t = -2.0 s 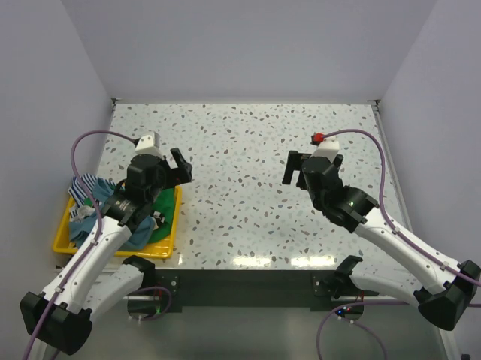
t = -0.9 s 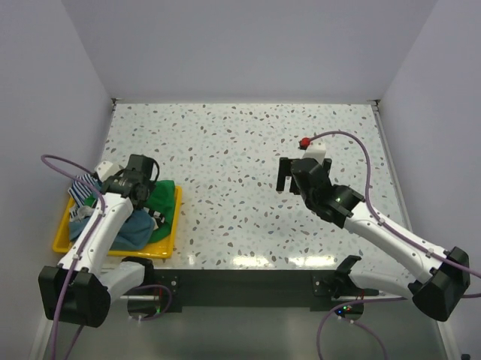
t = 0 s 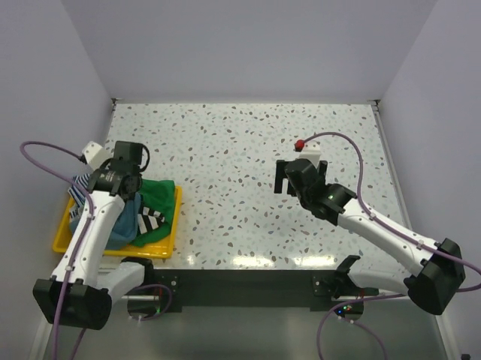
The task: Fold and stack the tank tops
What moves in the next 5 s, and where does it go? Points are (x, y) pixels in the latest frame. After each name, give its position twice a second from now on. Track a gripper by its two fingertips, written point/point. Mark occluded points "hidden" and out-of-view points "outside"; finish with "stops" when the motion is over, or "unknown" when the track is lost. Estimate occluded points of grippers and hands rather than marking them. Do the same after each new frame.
blue tank top: (109, 216) (154, 148) (259, 149) (231, 166) (225, 169) (226, 168) (237, 160) (253, 157) (256, 150) (261, 162) (265, 168)
robot's left gripper: (124, 184)/(124, 184) (157, 95)/(157, 95) (236, 111)/(236, 111) (213, 126)/(228, 121) (196, 160)/(212, 154) (199, 175)/(208, 171) (213, 177)/(214, 176) (231, 184)/(240, 182) (226, 184)/(240, 179) (236, 194)/(249, 191) (227, 182)/(227, 182)
robot's right gripper: (279, 179)/(306, 179) (280, 154)/(308, 157) (304, 141)/(335, 149) (280, 170)/(306, 170) (254, 195)/(271, 193) (260, 202)/(260, 202) (270, 150)/(270, 150) (268, 113)/(268, 113) (266, 91)/(266, 91) (275, 108)/(275, 108) (314, 121)/(314, 121)

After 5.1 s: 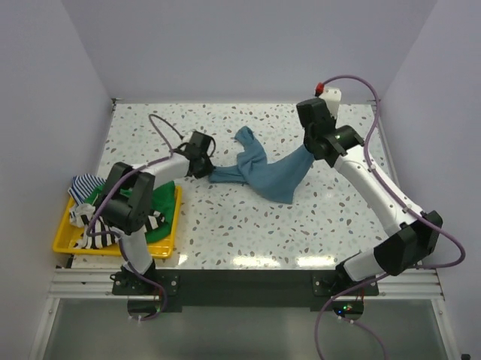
blue tank top: (265, 169) (253, 150) (248, 150) (245, 148) (243, 147) (237, 146) (236, 143) stops
robot's left gripper: (210, 172)/(210, 172) (194, 101)/(194, 101) (194, 112)/(194, 112) (194, 117)/(194, 117) (188, 119)/(188, 119) (169, 109)/(169, 109) (171, 94)/(173, 93) (175, 114)/(182, 110) (219, 155)/(225, 151) (236, 171)/(243, 168) (241, 177)/(248, 174)
robot's right gripper: (318, 135)/(318, 135) (313, 173)/(313, 173) (295, 178)/(306, 179) (233, 175)/(245, 170) (243, 165)/(243, 165) (292, 115)/(292, 115) (306, 160)/(316, 160) (275, 159)/(280, 158) stops

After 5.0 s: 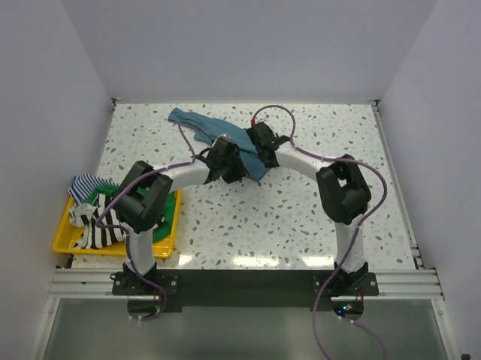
blue tank top: (233, 144) (233, 144) (234, 144) (248, 149) (264, 156) (264, 156) (261, 157) (249, 160) (252, 167) stops
robot's left gripper: (242, 178)/(248, 174) (245, 181)/(252, 177) (247, 179)/(251, 176) (214, 170)/(214, 170) (247, 189)/(259, 184) (262, 192)/(271, 185) (235, 182)/(235, 182) (201, 167)/(201, 167) (201, 191)/(207, 188) (211, 190)/(216, 188) (212, 192)/(217, 190)
robot's right gripper: (274, 160)/(281, 158) (275, 164)/(278, 162) (274, 159)/(274, 159) (301, 141)/(301, 141) (315, 154)/(315, 154) (319, 157)/(319, 157) (322, 157)/(322, 157) (317, 181)/(317, 181) (314, 183)/(314, 183) (293, 179)/(304, 182) (240, 190)/(251, 187)

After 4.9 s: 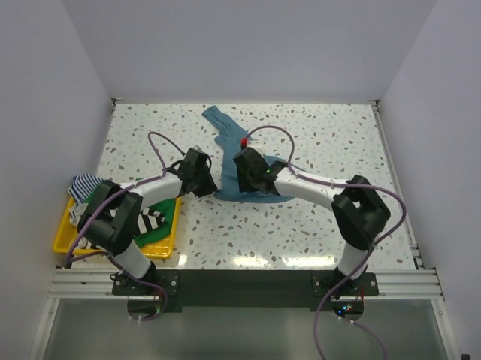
robot's left gripper: (212, 192)/(216, 190) (212, 192)/(217, 190) (213, 192)/(217, 190) (214, 192)/(218, 191) (220, 193)/(224, 192) (225, 190)/(231, 189) (223, 191)/(229, 190) (228, 191)/(234, 191) (233, 195)/(238, 196) (229, 198)/(235, 199) (229, 195)/(233, 196)
robot's right gripper: (244, 185)/(254, 184) (246, 192)/(252, 190) (251, 191)/(251, 191) (256, 182)/(256, 182) (265, 182)/(265, 182) (265, 185)/(265, 185) (265, 186)/(265, 186) (266, 190)/(272, 189) (276, 164)/(283, 165) (288, 164)/(294, 165) (287, 167)/(292, 168)

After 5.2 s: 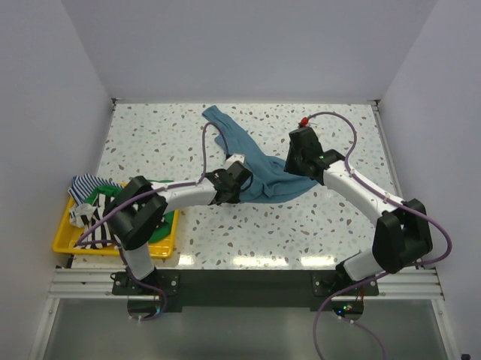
robot's left gripper: (228, 196)/(233, 196) (229, 194)/(230, 194) (229, 189)/(232, 189) (227, 190)/(233, 191) (226, 192)/(232, 193) (225, 193)/(232, 195) (227, 193)/(234, 195) (228, 195)/(230, 195) (222, 190)/(222, 190) (208, 185)/(208, 185) (209, 186)/(209, 186)
robot's right gripper: (287, 167)/(292, 168) (287, 166)/(290, 167) (288, 167)/(291, 167) (288, 168)/(291, 168) (289, 169)/(292, 170) (289, 169)/(293, 170) (290, 169)/(293, 170) (290, 170)/(293, 171) (302, 174)/(306, 175) (306, 188)/(312, 190) (306, 193)/(306, 194)

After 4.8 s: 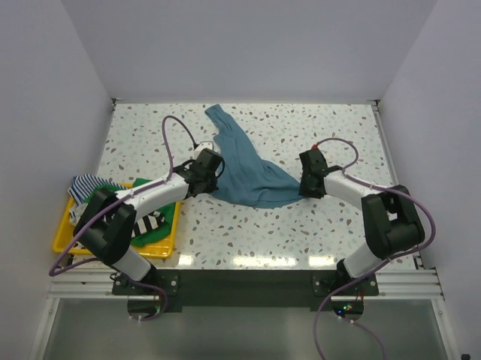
blue tank top: (249, 170) (247, 167) (260, 137) (265, 149) (254, 82) (261, 147) (267, 169) stops
robot's left gripper: (209, 186)/(209, 186) (210, 176)/(210, 176) (194, 79)/(194, 79) (194, 60)/(194, 60) (195, 46)/(195, 46) (213, 174)/(213, 174) (215, 211)/(217, 210) (206, 187)/(214, 183) (210, 165)/(216, 162) (214, 157)/(214, 157) (214, 154)/(214, 154)
robot's right gripper: (304, 194)/(309, 195) (303, 174)/(303, 174) (344, 82)/(344, 82) (345, 64)/(345, 64) (318, 52)/(318, 52) (319, 175)/(319, 175) (329, 209)/(330, 209) (314, 195)/(324, 199) (235, 205)/(243, 203) (219, 221)/(224, 218) (224, 226)/(227, 224)

